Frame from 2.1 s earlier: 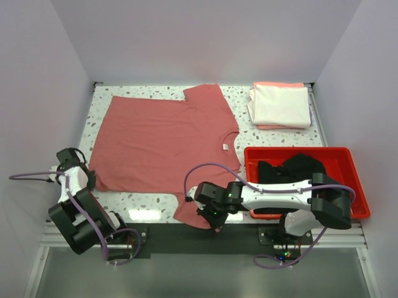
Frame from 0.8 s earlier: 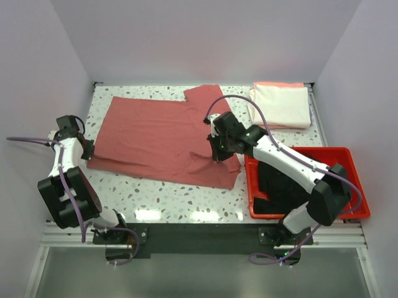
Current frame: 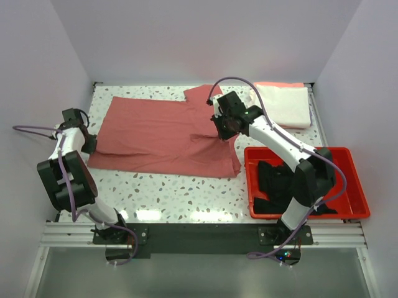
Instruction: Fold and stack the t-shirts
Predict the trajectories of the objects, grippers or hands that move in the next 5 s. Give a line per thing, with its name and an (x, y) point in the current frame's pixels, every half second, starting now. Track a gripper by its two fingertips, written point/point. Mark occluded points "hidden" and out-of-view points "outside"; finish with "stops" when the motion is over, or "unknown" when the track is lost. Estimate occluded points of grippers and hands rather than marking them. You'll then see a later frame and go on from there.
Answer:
dusty red t-shirt: (167, 134) (167, 133) (167, 133) (167, 133) (167, 133) (167, 154) (166, 163) stops
robot's left gripper: (94, 150)/(94, 150) (92, 157)/(97, 145) (89, 150)/(96, 131) (109, 156)/(119, 140) (107, 159)/(119, 142) (101, 182)/(112, 165) (100, 192)/(110, 173) (91, 141)/(103, 123) (98, 122)/(106, 113) (105, 124)/(110, 119) (104, 125)/(108, 121)
robot's right gripper: (221, 137)/(221, 137) (220, 131)/(223, 129) (214, 133)/(233, 126) (200, 152)/(217, 144) (201, 152)/(218, 145) (205, 183)/(223, 173) (207, 187)/(224, 177) (200, 155)/(220, 146) (207, 150)/(227, 142) stops

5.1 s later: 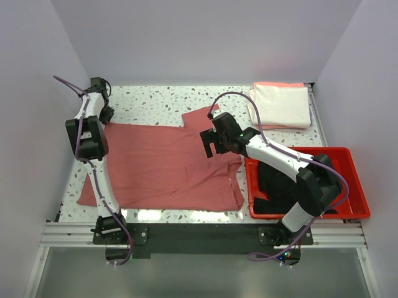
dusty red t-shirt: (166, 163) (166, 163) (166, 163) (166, 163) (166, 163) (166, 164) (165, 170) (164, 177) (164, 180) stops
robot's left gripper: (105, 124)/(108, 121) (107, 125)/(107, 125) (108, 128)/(108, 128) (110, 127)/(110, 127) (110, 127)/(110, 127) (108, 130)/(108, 130) (100, 144)/(100, 144) (93, 157)/(93, 157) (91, 161)/(91, 161) (91, 164)/(91, 164) (87, 182)/(95, 162)
robot's right gripper: (208, 152)/(227, 144) (202, 129)/(222, 124) (203, 105)/(221, 104) (206, 104)/(221, 104) (215, 107)/(215, 107) (214, 112)/(214, 112) (216, 131)/(216, 131) (230, 147)/(230, 147) (230, 163)/(231, 163) (229, 175)/(229, 175) (221, 198)/(233, 190)

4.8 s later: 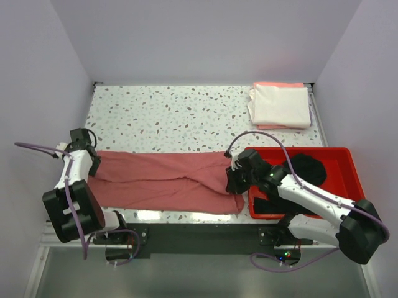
dusty red t-shirt: (164, 182) (164, 182) (164, 182) (164, 182) (164, 182) (164, 182) (164, 182) (162, 174) (164, 162) (172, 157) (186, 164)
robot's left gripper: (92, 174)/(94, 170) (88, 173)/(96, 152) (107, 174)/(118, 156) (107, 177)/(119, 160) (106, 178)/(118, 161) (112, 169)/(126, 153) (144, 160)/(162, 151) (144, 167)/(161, 159) (141, 175)/(160, 167) (157, 174)/(176, 169) (192, 183)/(211, 178)
robot's right gripper: (226, 190)/(228, 188) (214, 193)/(227, 182) (199, 185)/(214, 177) (193, 196)/(206, 186) (189, 207)/(201, 192) (204, 188)/(223, 181) (209, 194)/(227, 190) (205, 166)/(224, 165) (202, 132)/(219, 131) (194, 118)/(210, 117) (188, 107)/(203, 107)

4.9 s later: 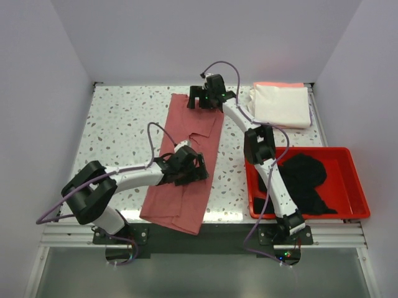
dusty red t-shirt: (186, 164) (190, 165) (190, 166) (190, 166) (193, 158) (194, 155) (194, 155) (194, 155) (193, 156) stops
robot's left gripper: (190, 182)/(208, 177) (187, 184)/(208, 181) (159, 185)/(179, 179) (147, 198)/(168, 191) (150, 199)/(171, 191) (158, 200)/(178, 194) (164, 209)/(173, 207) (168, 210)/(168, 210) (165, 212)/(165, 212) stops
robot's right gripper: (188, 107)/(203, 107) (189, 108)/(204, 108) (197, 119)/(215, 115) (197, 157)/(215, 152) (194, 142)/(211, 139) (197, 141)/(215, 137) (206, 150)/(224, 146) (209, 176)/(228, 169) (214, 212)/(233, 203) (216, 218)/(227, 214) (219, 219)/(219, 219)

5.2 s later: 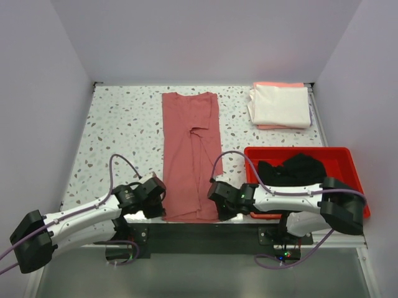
dusty red t-shirt: (192, 158) (191, 150) (192, 139) (192, 135) stops
robot's left gripper: (164, 214)/(164, 214) (172, 192)/(172, 192) (171, 157)/(171, 157) (166, 147)/(166, 147) (168, 142)/(168, 142) (167, 141)/(167, 141) (167, 140)/(168, 140) (156, 136)/(173, 128) (145, 152)/(163, 142) (153, 177)/(169, 168) (162, 171)/(168, 168)
robot's right gripper: (220, 217)/(220, 217) (215, 189)/(215, 189) (215, 157)/(215, 157) (214, 145)/(214, 145) (214, 138)/(214, 138) (214, 135)/(214, 135) (215, 136)/(216, 136) (206, 129)/(225, 128) (190, 144)/(208, 139) (208, 161)/(228, 158) (212, 164)/(232, 162)

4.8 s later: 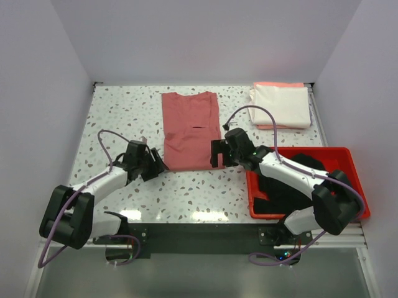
dusty red t-shirt: (192, 132) (192, 132) (191, 134) (187, 138) (186, 140) (186, 147) (187, 156) (190, 165) (188, 171) stops
robot's left gripper: (158, 175)/(168, 169) (166, 169)/(168, 168) (165, 171)/(165, 171) (159, 178)/(159, 178) (159, 179)/(159, 179) (157, 182)/(157, 182) (159, 195)/(159, 195) (150, 174)/(150, 174) (144, 171)/(144, 171) (151, 157)/(151, 157) (155, 145)/(155, 145)
robot's right gripper: (211, 162)/(230, 159) (212, 164)/(232, 162) (213, 168)/(232, 166) (212, 175)/(229, 173) (213, 177)/(219, 176) (214, 179)/(214, 179) (222, 196)/(222, 196) (221, 199)/(221, 198) (218, 202)/(218, 201) (221, 181)/(221, 181) (220, 162)/(221, 162)

